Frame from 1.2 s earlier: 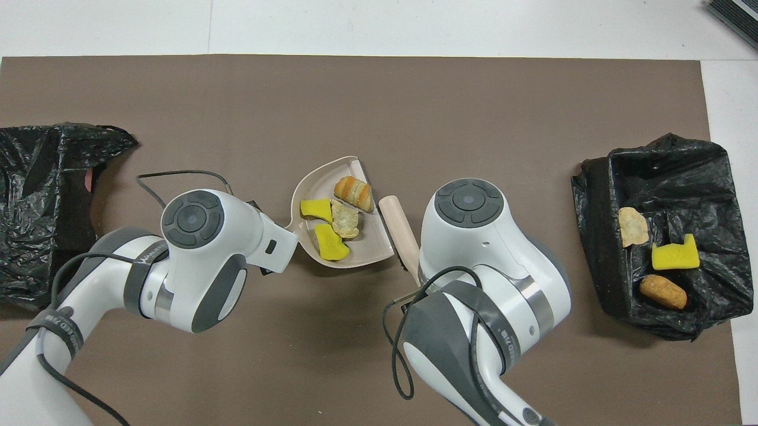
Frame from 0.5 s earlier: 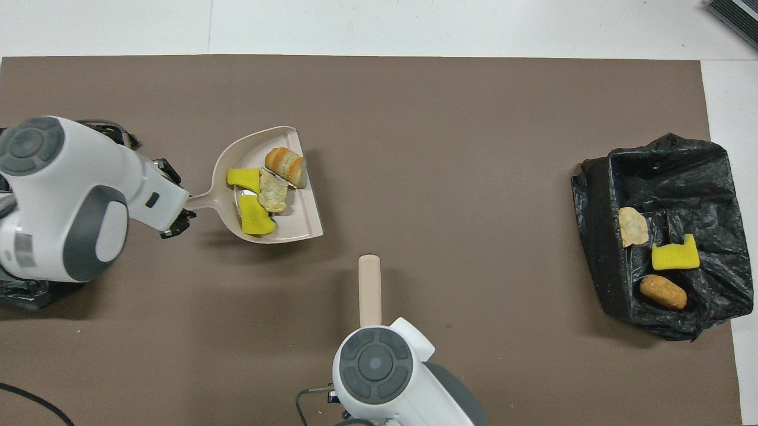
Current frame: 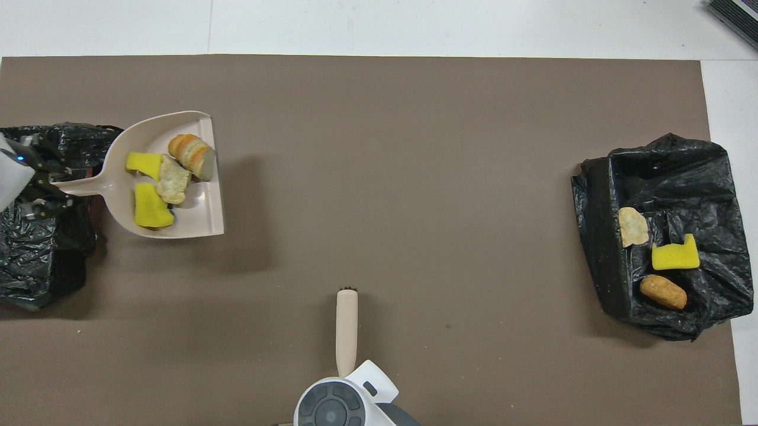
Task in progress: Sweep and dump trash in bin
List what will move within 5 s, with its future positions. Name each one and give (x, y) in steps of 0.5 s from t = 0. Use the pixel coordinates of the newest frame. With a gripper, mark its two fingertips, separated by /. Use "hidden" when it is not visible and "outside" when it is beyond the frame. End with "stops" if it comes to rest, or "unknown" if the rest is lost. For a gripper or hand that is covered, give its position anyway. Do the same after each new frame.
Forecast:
beige dustpan: (155, 178) (39, 213) (6, 219) (4, 193) hidden hidden (9, 195) (42, 186) (94, 171) (188, 160) (283, 164)
striped bread piece: (192, 155) (80, 193) (10, 200) (40, 186) (45, 183) (45, 183) (45, 183) hidden hidden hidden hidden
pale lumpy food piece: (173, 180) (54, 215) hidden hidden (11, 209) (13, 206) hidden hidden hidden hidden hidden
small yellow sponge piece: (144, 163) (28, 194) hidden hidden (5, 189) (6, 185) hidden hidden (6, 187) hidden hidden
large yellow sponge piece: (152, 206) (29, 240) hidden hidden hidden hidden hidden hidden hidden hidden hidden
robot's left gripper: (77, 199)/(75, 183) outside outside outside outside outside outside outside (17, 223)/(6, 209) (145, 221)/(130, 212) (264, 230)/(248, 225)
robot's right gripper: outside outside (370, 422)/(341, 422) (405, 334)/(357, 326) (449, 295)/(396, 288) (457, 281)/(403, 271) (521, 233)/(464, 218) (642, 201)/(577, 187) (707, 212)/(637, 195) (716, 207)/(644, 190) (725, 206)/(653, 191)

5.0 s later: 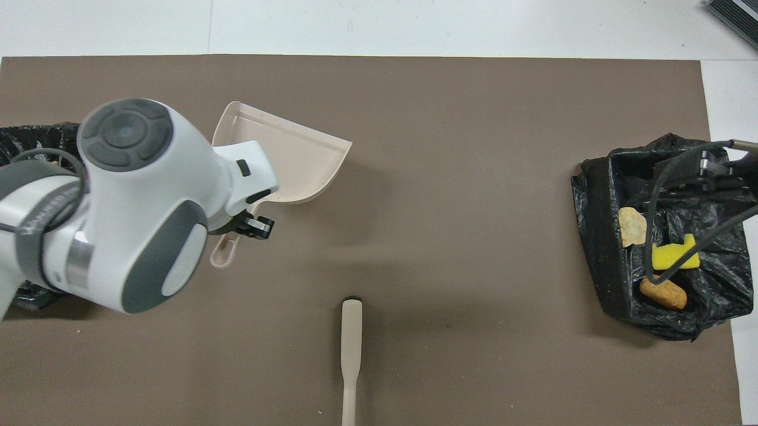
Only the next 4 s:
beige dustpan: (275, 163) (342, 180) (362, 196) stops
robot's left gripper: (252, 229)/(236, 224) (346, 236)/(331, 234) (369, 244)/(347, 243) (341, 199)/(295, 205) (250, 161)/(199, 172) (151, 157)/(96, 162) (92, 167)/(32, 164) (76, 190)/(12, 189) (70, 208)/(6, 206)
robot's right gripper: (725, 206)/(653, 190) (716, 198)/(645, 188) stops

